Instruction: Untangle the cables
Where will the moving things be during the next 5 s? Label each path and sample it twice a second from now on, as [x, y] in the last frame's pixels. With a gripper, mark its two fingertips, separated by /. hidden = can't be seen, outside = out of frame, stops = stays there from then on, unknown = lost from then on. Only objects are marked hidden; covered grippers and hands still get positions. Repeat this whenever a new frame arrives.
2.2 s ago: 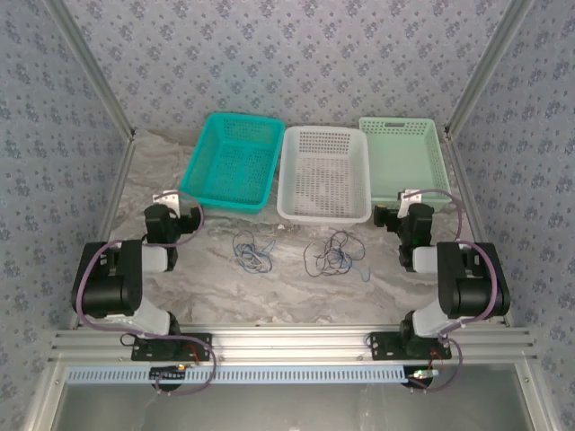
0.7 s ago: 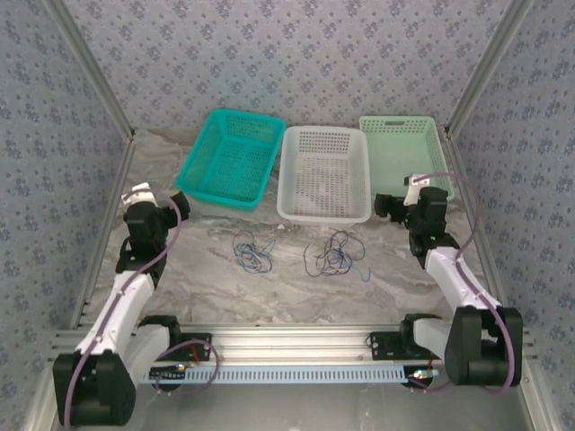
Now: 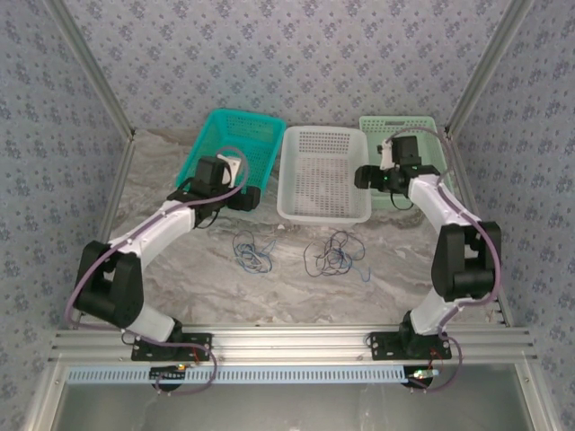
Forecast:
teal basket: [231, 159] [223, 164] [214, 170] [208, 174] stops
white basket: [324, 174] [317, 173] [310, 171] [304, 169] stops
robot's left gripper: [226, 188]/[255, 193] [245, 196]/[269, 202] [243, 210]/[258, 211] [234, 207]/[250, 207] [238, 196]/[268, 200] [248, 213]/[276, 224] [267, 216]/[293, 229] [267, 215]/[293, 229] [265, 214]/[291, 228] [285, 219]/[306, 237] [323, 240]/[336, 248]
robot's right gripper: [359, 179]/[382, 182] [348, 184]/[369, 184] [336, 185]/[355, 183] [325, 182]/[347, 179] [338, 188]/[367, 185] [359, 244]/[382, 250] [347, 255]/[365, 261] [344, 255]/[356, 258] [343, 247]/[344, 247] [355, 237]/[355, 237] [350, 236]/[351, 236]

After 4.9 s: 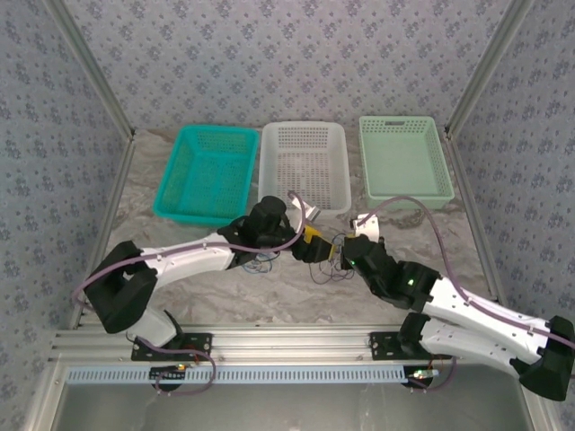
short blue cable: [345, 257] [345, 255] [344, 254] [343, 251] [339, 247] [333, 250] [333, 249] [334, 245] [335, 244] [333, 246] [332, 248]
robot's left gripper: [321, 237]/[334, 248] [330, 238]/[340, 242] [338, 241]/[338, 241] [335, 240]/[335, 240] [329, 232]/[329, 232] [321, 242]/[321, 242] [323, 247]/[323, 247] [326, 238]/[326, 238] [316, 225]/[316, 225] [313, 227]/[313, 227] [313, 232]/[313, 232]
robot's right gripper: [350, 236]/[351, 236] [350, 234]/[351, 234] [353, 237]/[357, 236] [369, 243]/[395, 248] [356, 250]/[387, 252] [344, 246]/[374, 244] [325, 248]/[352, 243] [328, 248]/[352, 246] [343, 257]/[368, 260] [354, 234]/[380, 236] [326, 235]/[348, 229]

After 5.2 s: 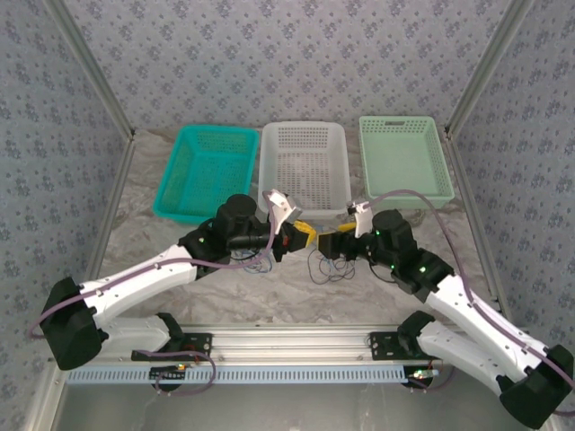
short blue cable: [332, 249] [332, 240] [333, 231] [325, 205] hidden hidden [301, 198] hidden hidden hidden hidden
robot's left gripper: [314, 233]/[314, 233] [315, 240]/[315, 240] [311, 245]/[313, 248] [289, 227]/[302, 241] [277, 226]/[294, 241] [276, 231]/[294, 244] [297, 241]/[310, 250] [323, 245]/[332, 250] [334, 249]/[338, 252] [338, 248]/[338, 248] [339, 236]/[339, 236]
robot's right gripper: [318, 236]/[338, 229] [328, 235]/[333, 233] [340, 228]/[341, 228] [337, 194]/[338, 194] [319, 178]/[322, 177] [316, 183]/[343, 179] [360, 228]/[382, 229] [367, 235]/[389, 241] [368, 237]/[390, 244] [365, 240]/[388, 246] [353, 244]/[378, 248]

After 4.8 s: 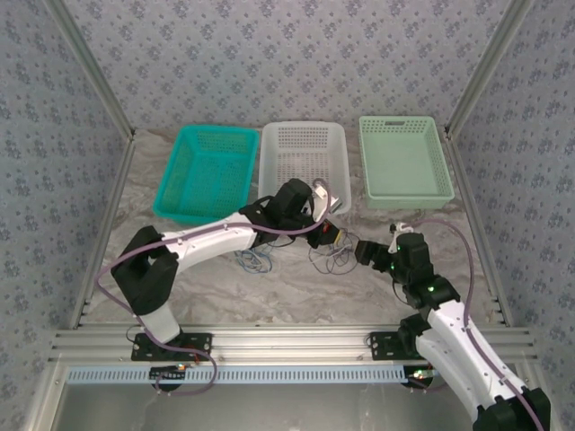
dark purple cable: [336, 248] [336, 247] [334, 245] [337, 241] [337, 239] [336, 240] [336, 237] [337, 228] [337, 221] [335, 217] [333, 213]
robot's left gripper: [340, 235]/[340, 235] [341, 234]/[341, 234] [342, 235]/[342, 235] [336, 223]/[336, 223] [331, 219]/[331, 219] [332, 224]/[332, 224] [339, 227]/[339, 227] [342, 204]/[342, 204] [335, 192]/[335, 193] [323, 180]/[323, 181] [319, 179]/[320, 180]
robot's right gripper: [360, 245]/[385, 250] [347, 242]/[371, 244] [345, 242]/[370, 247] [348, 252]/[371, 257] [353, 250]/[377, 255] [345, 236]/[369, 243] [332, 234]/[355, 241] [333, 251]/[356, 257] [344, 257]/[368, 264] [350, 255]/[375, 265] [360, 241]/[386, 248]

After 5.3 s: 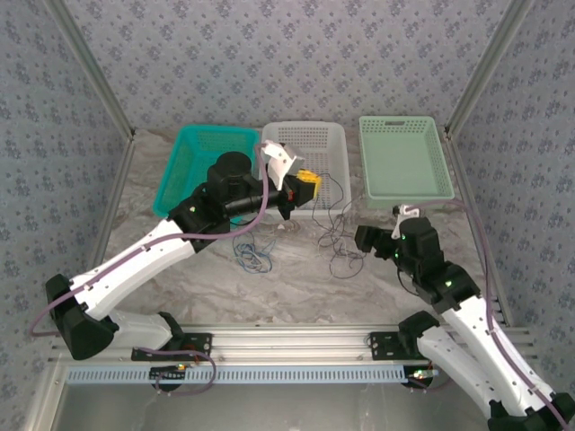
dark purple cable: [332, 210] [335, 219] [337, 224] [341, 205] [350, 181] [354, 175] [357, 173] [380, 150] [410, 111] [430, 88] [432, 91]
robot's left gripper: [320, 181]/[320, 182] [324, 192]/[324, 193] [326, 197]/[327, 198] [311, 193]/[323, 206] [307, 222]/[319, 232] [322, 241]/[332, 251] [336, 234]/[342, 241] [340, 244]/[340, 244] [335, 248]/[335, 248] [331, 254]/[331, 254] [330, 253]/[330, 253]
robot's right gripper: [361, 229]/[389, 232] [344, 206]/[372, 200] [336, 206]/[352, 201] [350, 189]/[351, 189] [367, 157]/[368, 157] [372, 155]/[373, 155] [372, 154]/[373, 154] [403, 116]/[404, 116] [433, 84]/[434, 84] [478, 27]/[480, 27] [465, 35]/[466, 35]

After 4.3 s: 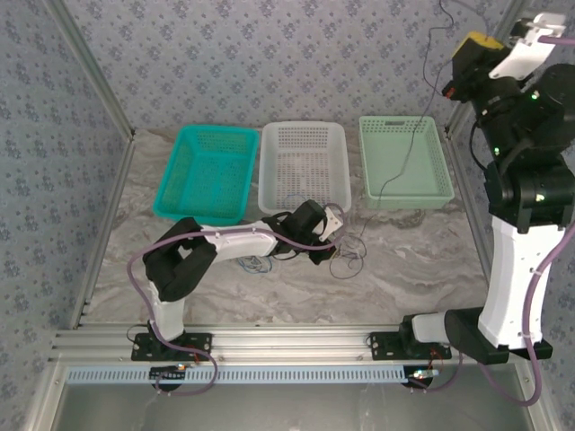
dark purple cable: [429, 87] [431, 90] [434, 93] [437, 96] [442, 99] [446, 103] [447, 102] [447, 99] [447, 98] [459, 94] [479, 90]
robot's left gripper: [333, 251]/[333, 251] [330, 253]/[330, 253] [327, 253]/[327, 253] [317, 251]/[317, 251] [317, 250]/[317, 250] [316, 251]/[326, 257] [319, 225]/[334, 237] [354, 218]/[365, 233] [371, 215]/[381, 230] [378, 222]/[378, 222] [353, 236]/[353, 236]
robot's right gripper: [469, 37]/[471, 38] [464, 31]/[465, 31] [494, 17]/[495, 17] [510, 13]/[512, 13] [534, 4]/[536, 4] [527, 10]/[528, 11] [530, 15]/[531, 15] [523, 17]/[524, 18] [519, 20]/[520, 20] [518, 21]/[519, 21] [558, 16]/[559, 17]

